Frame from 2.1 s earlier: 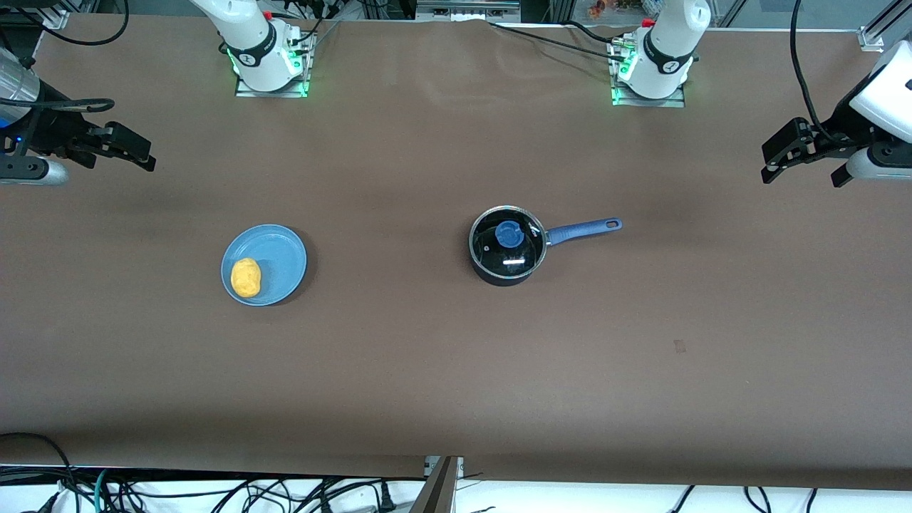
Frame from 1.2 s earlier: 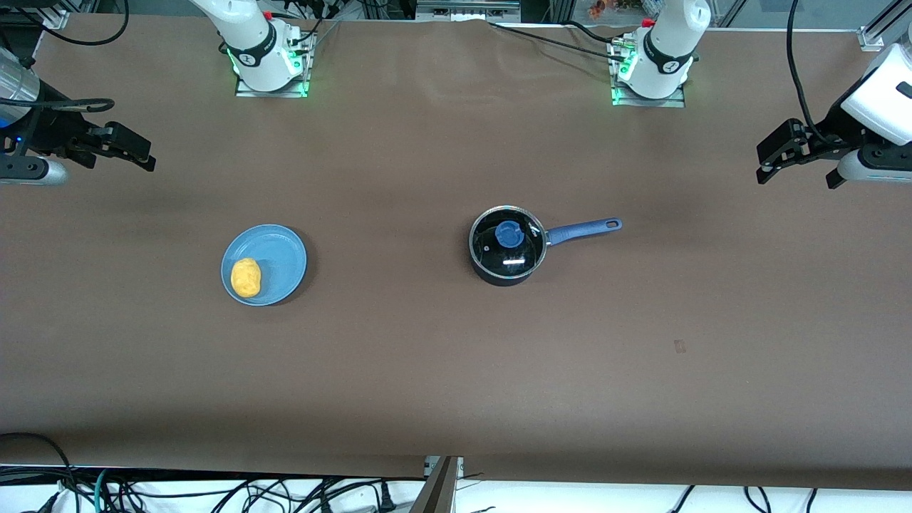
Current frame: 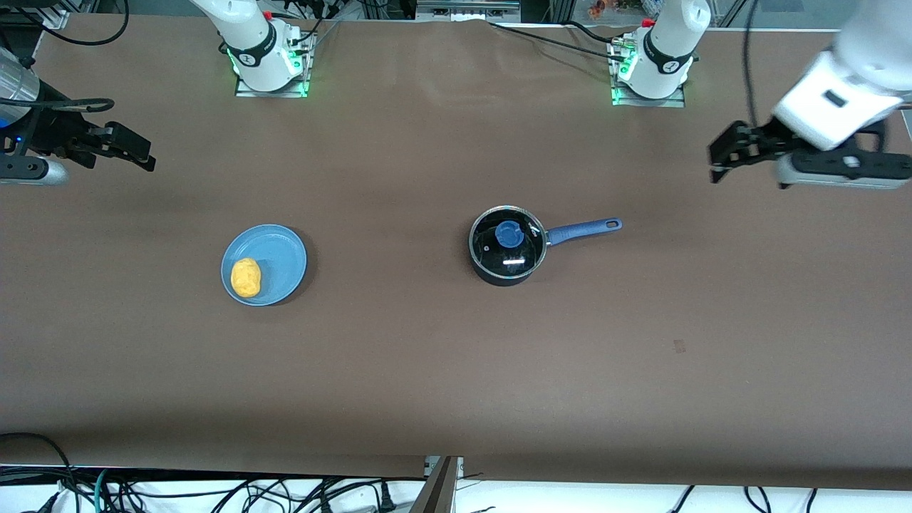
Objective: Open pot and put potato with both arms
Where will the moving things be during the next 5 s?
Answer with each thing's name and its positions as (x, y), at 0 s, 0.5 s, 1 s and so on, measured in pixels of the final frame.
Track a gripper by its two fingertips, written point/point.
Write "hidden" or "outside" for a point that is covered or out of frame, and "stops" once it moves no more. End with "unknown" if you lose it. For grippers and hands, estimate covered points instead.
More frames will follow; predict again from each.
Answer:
robot's left gripper: (716, 178)/(778, 183) (591, 191)/(646, 187) (520, 256)/(567, 246) (508, 261)/(553, 252) (500, 264)/(542, 256) (501, 251)/(541, 242) (489, 250)/(526, 236) (489, 249)/(525, 235) (489, 249)/(523, 235) (492, 249)/(521, 236) (496, 248)/(517, 238)
robot's right gripper: (96, 164)/(150, 166) (96, 164)/(150, 166) (103, 179)/(157, 181) (154, 231)/(200, 234) (221, 278)/(259, 279) (222, 275)/(259, 276) (227, 276)/(263, 277) (230, 276)/(262, 277) stops

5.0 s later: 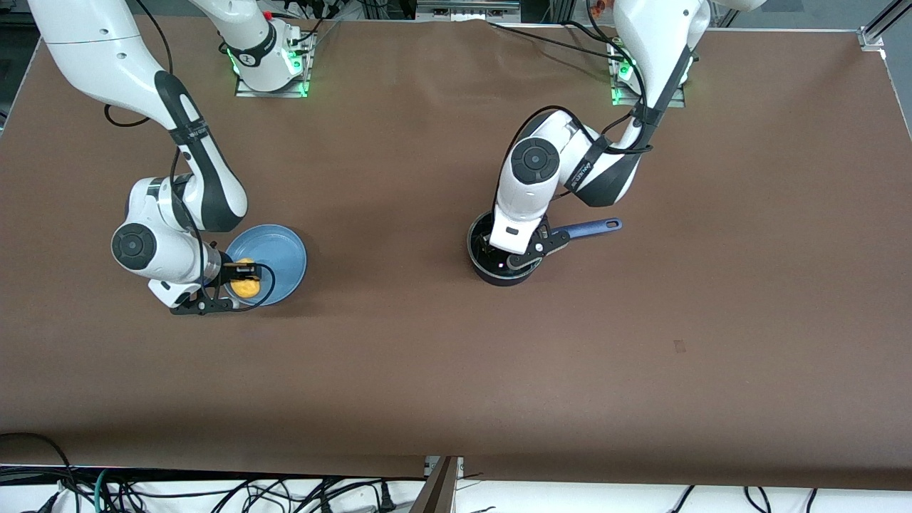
yellow potato: (245, 278) (245, 278) (237, 278) (222, 270) (222, 261) (278, 252) (389, 236) (449, 238) (509, 240) (510, 247) (507, 252)
glass lid with blue knob: (507, 242) (509, 241) (512, 242) (538, 250) (584, 259) (646, 263) (676, 268) (679, 273) stops
robot's left gripper: (496, 248)/(517, 238) (503, 245)/(521, 237) (506, 246)/(522, 238) (518, 256)/(535, 248) (582, 263)/(602, 258) (635, 269)/(656, 266) (675, 275)/(695, 274) (666, 282)/(686, 282) (675, 284)/(694, 283) stops
robot's right gripper: (232, 279)/(255, 277) (232, 279)/(255, 277) (226, 281)/(250, 280) (203, 267)/(229, 266) (196, 262)/(223, 261) (263, 250)/(289, 254) (389, 227)/(412, 238) (476, 234)/(493, 251) (493, 228)/(516, 253) (444, 236)/(471, 265) (315, 234)/(355, 257)

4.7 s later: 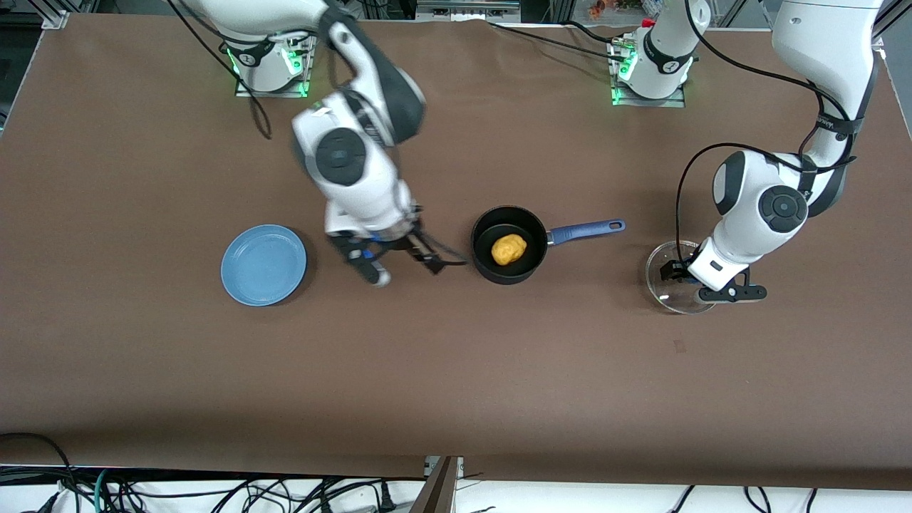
robot's left gripper: (676, 281)/(693, 280) (673, 278)/(690, 277) (669, 277)/(697, 276) (670, 279)/(707, 279) (680, 275)/(721, 275) (689, 263)/(735, 262) (717, 229)/(769, 228) (757, 192)/(818, 189) (771, 193)/(831, 191) (763, 200)/(822, 198) (763, 206)/(822, 204)
robot's right gripper: (401, 237)/(432, 266) (269, 225)/(311, 244) (144, 189)/(191, 195) (94, 177)/(145, 179) (93, 183)/(145, 185) (83, 186)/(138, 188) (90, 189)/(148, 189) stops

